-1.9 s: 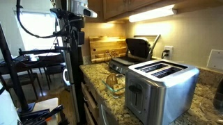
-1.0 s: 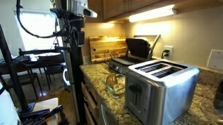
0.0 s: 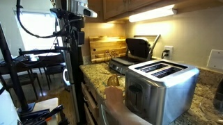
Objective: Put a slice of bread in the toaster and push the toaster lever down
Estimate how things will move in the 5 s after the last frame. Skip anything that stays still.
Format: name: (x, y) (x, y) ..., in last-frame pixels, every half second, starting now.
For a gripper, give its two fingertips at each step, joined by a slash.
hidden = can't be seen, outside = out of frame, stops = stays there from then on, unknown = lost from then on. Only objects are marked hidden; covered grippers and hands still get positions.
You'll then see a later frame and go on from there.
gripper: (79, 50)/(74, 45) (79, 50)/(74, 45) (79, 50)/(74, 45) (79, 50)/(74, 45) (79, 51)/(74, 45) (79, 51)/(74, 45) (81, 51)/(76, 45) (85, 52)/(80, 47) (89, 54)/(83, 48) (90, 54)/(84, 49) (92, 56)/(87, 50)

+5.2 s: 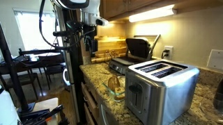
gripper: (93, 57)/(88, 51) (95, 58)/(90, 53) (96, 60)/(91, 54) (99, 62)/(94, 56) (102, 66)/(97, 60) (102, 67)/(98, 60) (102, 67)/(98, 61) (104, 69)/(100, 63) (110, 70)/(105, 64) (112, 71)/(106, 65) (111, 72)/(105, 66)

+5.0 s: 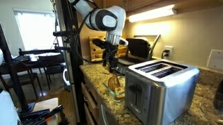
gripper: (111, 72)/(105, 66) (111, 73)/(105, 68) (113, 77)/(107, 71) (117, 78)/(111, 72) (119, 79)/(113, 72) (119, 80)/(113, 73) (118, 80)/(114, 75) (117, 79)/(115, 77) (118, 79)/(117, 78) (118, 79)/(117, 78) (117, 78)/(116, 76)

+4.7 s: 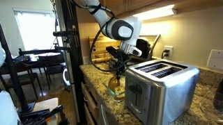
slice of bread: (114, 84) (113, 82) (112, 79) (115, 77) (118, 74) (120, 70) (124, 68) (127, 66) (129, 61) (130, 60) (133, 58)
gripper: (118, 79)/(117, 78) (116, 76)/(115, 75) (116, 75)/(115, 74) (119, 74)/(119, 73) (123, 71)/(122, 69) (124, 66)/(124, 65) (129, 64)/(128, 63) (132, 62)/(131, 61) (132, 56)/(131, 55) (133, 54)/(132, 53) (137, 54)/(136, 53)

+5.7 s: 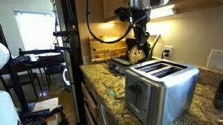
slice of bread: (137, 55) (139, 51) (141, 51) (145, 51) (147, 49) (146, 51) (144, 53) (146, 53) (149, 54) (151, 55) (154, 57)
gripper: (140, 50)/(139, 48) (142, 45)/(141, 44) (145, 46)/(144, 44) (149, 45)/(148, 44) (151, 43)/(150, 41) (151, 44)/(149, 43) (149, 46)/(147, 45) (150, 46)/(148, 46) (153, 47)/(151, 46) (156, 47)/(154, 47) (159, 50)/(157, 49)

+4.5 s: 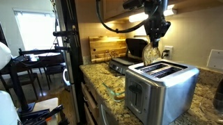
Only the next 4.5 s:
slice of bread: (151, 55) (154, 57) (156, 61) (155, 72) stops
gripper: (155, 47)/(154, 47) (158, 50)/(156, 49) (161, 51)/(157, 49) (165, 50)/(155, 46) (167, 49)/(154, 44) (160, 50)/(148, 45) (151, 52)/(141, 47) (148, 54)/(138, 49) (148, 54)/(138, 48) (144, 58)/(135, 52)

